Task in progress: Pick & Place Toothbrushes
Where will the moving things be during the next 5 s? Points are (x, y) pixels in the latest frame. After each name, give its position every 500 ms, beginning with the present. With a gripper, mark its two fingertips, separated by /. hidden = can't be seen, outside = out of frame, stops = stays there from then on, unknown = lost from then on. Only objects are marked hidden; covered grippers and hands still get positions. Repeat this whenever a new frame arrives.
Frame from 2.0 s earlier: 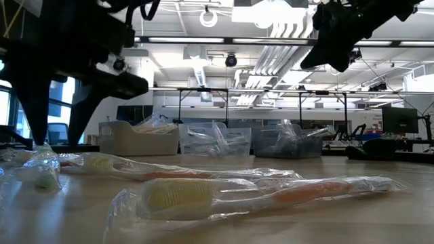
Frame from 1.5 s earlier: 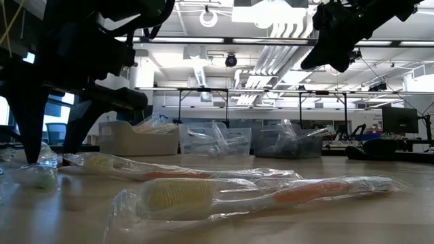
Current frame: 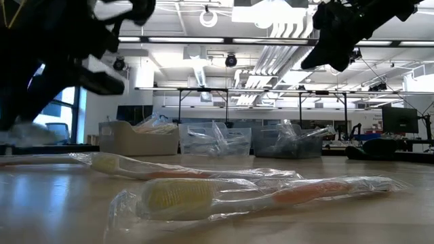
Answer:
wrapped green toothbrush: (14, 134) (90, 106) (166, 78) (203, 62) (214, 53) (224, 44) (236, 47) (241, 49) (243, 51) (244, 52) (248, 57)
robot's left gripper: (8, 131)/(6, 131) (119, 83)/(118, 82) (195, 66)/(195, 66) (215, 53)/(215, 53) (222, 44)/(222, 44) (230, 40)/(230, 39) (242, 42)/(242, 42) (248, 43)/(248, 43) (249, 42)/(249, 42) (247, 48)/(250, 38) (246, 49)/(251, 37)
robot's right gripper: (302, 67)/(302, 67) (303, 63)/(303, 64) (305, 58)/(305, 58) (284, 44)/(284, 44) (261, 45)/(261, 46) (245, 29)/(249, 39) (242, 25)/(245, 36) (243, 28)/(245, 33) (244, 31)/(245, 32) (245, 32)/(245, 32) (246, 36)/(246, 37)

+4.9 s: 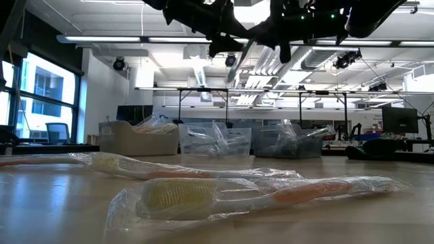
wrapped green toothbrush: (245, 53) (257, 73) (269, 94) (279, 113) (279, 126) (279, 136) stops
robot's left gripper: (246, 49)/(251, 38) (234, 50)/(238, 40) (221, 48)/(225, 38) (208, 43)/(211, 33) (204, 39)/(207, 29) (204, 40)/(207, 29) (204, 40)/(207, 30) (203, 41)/(207, 32) (202, 42)/(206, 32) (185, 37)/(188, 27) (176, 31)/(179, 20)
robot's right gripper: (245, 34)/(245, 35) (258, 49)/(259, 49) (274, 75)/(274, 75) (273, 99)/(274, 100) (272, 111)/(275, 112) (274, 104)/(282, 107) (268, 60)/(270, 64) (263, 46)/(264, 47) stops

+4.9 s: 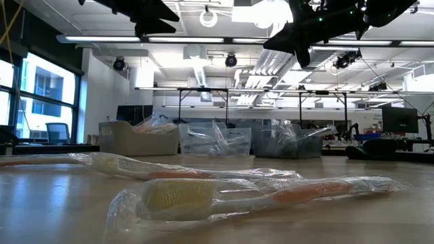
robot's left gripper: (176, 30)/(179, 20) (176, 31)/(179, 21) (175, 37)/(178, 27) (178, 20)/outside (136, 33)/(136, 3) (88, 96)/(82, 84) (60, 125)/(43, 123) (66, 139)/(47, 139) (37, 168)/(14, 172) (39, 169)/(17, 173) (45, 172)/(39, 172)
robot's right gripper: (263, 46)/(263, 46) (263, 46)/(263, 46) (263, 46)/(263, 46) (262, 43)/(262, 44) (263, 46)/(263, 46) (263, 48)/(263, 48) (265, 53)/(265, 54) stops

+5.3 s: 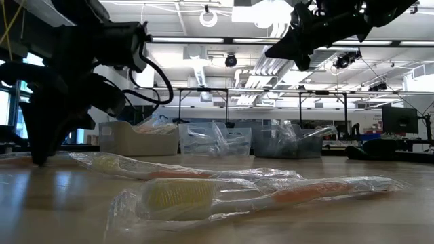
wrapped orange toothbrush: (37, 159) (66, 125) (106, 80) (146, 46) (148, 77) (144, 107) (141, 115) (139, 121) (140, 127) stops
robot's left gripper: (46, 170)/(45, 170) (68, 146)/(68, 146) (112, 77)/(112, 76) (158, 40)/(158, 40) (149, 76)/(149, 76) (145, 105)/(146, 105) (137, 117)/(138, 117) (137, 117)/(139, 117) (136, 113)/(143, 115) (146, 93)/(152, 93) (161, 62)/(162, 61)

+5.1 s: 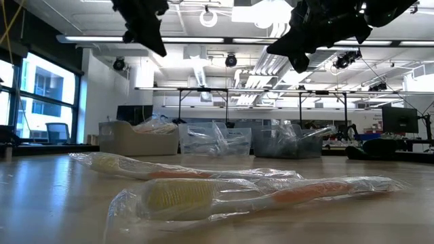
robot's left gripper: (164, 57)/(165, 57) (163, 45)/(163, 45) (143, 33)/(143, 33) (115, 19)/(115, 19) (90, 18)/(90, 18) (111, 66)/(110, 66) (65, 82)/(65, 82) (41, 98)/(30, 96) (56, 114)/(4, 107) (36, 144)/outside (22, 165)/outside
robot's right gripper: (267, 50)/(267, 51) (267, 50)/(267, 51) (269, 51)/(269, 52) (269, 55)/(269, 55) (269, 58)/(269, 59) (269, 59)/(269, 59) (272, 64)/(272, 64) (273, 66)/(273, 67) (274, 68)/(274, 68) stops

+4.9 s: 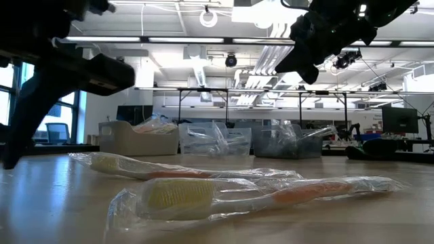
wrapped dark toothbrush: hidden (0, 197) (1, 195) (14, 184) (8, 180) (68, 105) (141, 75) (201, 64) (207, 66) (213, 84) (218, 102)
robot's left gripper: (12, 166)/outside (2, 181)/outside outside outside outside (82, 111)/(81, 111) (155, 76)/(155, 76) (205, 63)/(206, 63) (213, 62)/(214, 62) (219, 88)/(219, 88) (219, 101)/(220, 101)

